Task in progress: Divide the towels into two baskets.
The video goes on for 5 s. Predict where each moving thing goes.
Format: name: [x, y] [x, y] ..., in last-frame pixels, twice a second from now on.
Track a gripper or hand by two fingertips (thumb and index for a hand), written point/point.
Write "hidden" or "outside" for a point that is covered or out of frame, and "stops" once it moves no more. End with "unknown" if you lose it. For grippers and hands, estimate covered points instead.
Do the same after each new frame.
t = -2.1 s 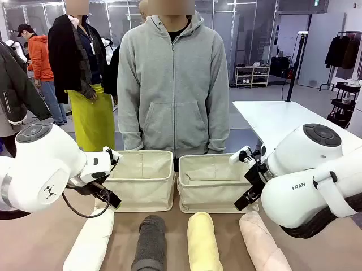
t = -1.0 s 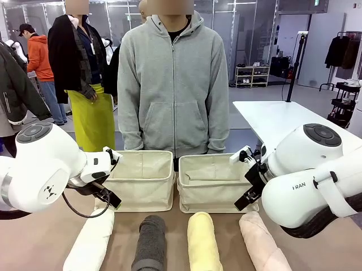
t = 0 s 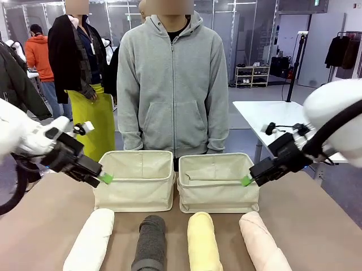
human hand on the right: outside outside outside outside outside [212, 139]/[220, 151] [212, 145]/[224, 159] [210, 145]/[221, 159] [205, 144]/[217, 158] [203, 144]/[215, 158] [201, 143]/[214, 158]
robot's left gripper: [110, 182]/[99, 184] [52, 164]/[53, 182] outside outside stops
robot's right gripper: [257, 184]/[243, 183] [301, 180]/[299, 161] outside outside outside outside outside outside outside [317, 188]/[300, 177] [282, 211]/[258, 208]

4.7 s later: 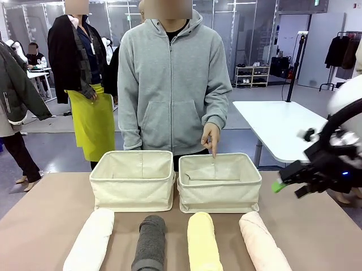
rolled pink towel: [264, 246] [264, 246] [264, 246] [264, 246] [264, 246] [262, 246] [262, 246] [261, 246] [270, 240] [292, 204] [285, 187]
robot's right gripper: [297, 196]/[276, 188] [281, 221]/[256, 219] [284, 233]/[258, 233] [285, 231]/[259, 231] [280, 235]/[255, 235] [272, 245]/[248, 248] [266, 246]/[248, 248] [258, 247]/[252, 248] [264, 240]/[254, 242] [283, 196]/[280, 206] [266, 182]/[271, 192]

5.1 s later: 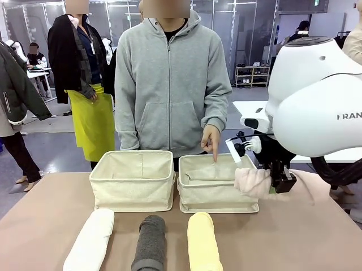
rolled pink towel: [282, 185] [267, 173] [244, 158] [221, 150] [219, 162] [217, 176] [213, 181] stops
robot's right gripper: [267, 183]/[272, 193] [265, 183]/[270, 193] [225, 150]/[229, 158] [213, 149]/[216, 154] [212, 163]/[216, 167] [211, 160]/[219, 170] [209, 157]/[218, 168] [209, 157]/[218, 169] [209, 157]/[218, 169] [210, 157]/[219, 168] [247, 161]/[253, 171]

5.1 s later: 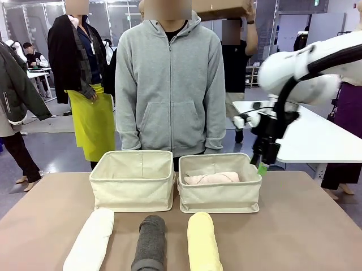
human hand on the right: outside outside outside outside outside [213, 134]/[223, 148] [213, 139]/[224, 156] [207, 140]/[219, 156] [201, 140]/[215, 156] stops
robot's right gripper: [254, 166]/[261, 174] [303, 204]/[317, 204] outside outside outside outside outside outside [326, 218]/[314, 190] [265, 218]/[243, 197] [234, 238]/[207, 222]

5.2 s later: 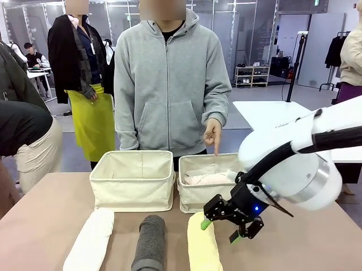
rolled yellow towel: [204, 247] [204, 247] [204, 247] [205, 245] [206, 244] [236, 230] [267, 222] [265, 212] [245, 185] [225, 158] [221, 161]
robot's right gripper: [228, 245]/[202, 230] [222, 256]/[194, 243] [214, 261]/[192, 251] [205, 260]/[197, 257] [207, 256]/[196, 251] [248, 236]/[237, 239] [274, 220]/[271, 229] [279, 222]/[278, 232] [263, 182]/[263, 191] [233, 152]/[233, 159] [223, 158]/[223, 164]

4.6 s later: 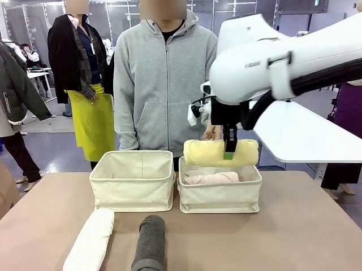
rolled yellow towel: [221, 153] [221, 162] [221, 171] [219, 173] hidden hidden hidden hidden hidden hidden hidden
human hand on the right: [203, 139]/[214, 155] [201, 148]/[212, 161] [200, 154]/[210, 166] outside outside outside outside outside outside outside outside
robot's right gripper: [228, 151]/[228, 158] [224, 160]/[225, 165] [226, 168]/[227, 174] [224, 165]/[226, 177] [223, 162]/[225, 174] [223, 163]/[225, 175] [223, 163]/[225, 175] [226, 161]/[228, 173] [259, 156]/[260, 162] [318, 177]/[326, 167] outside

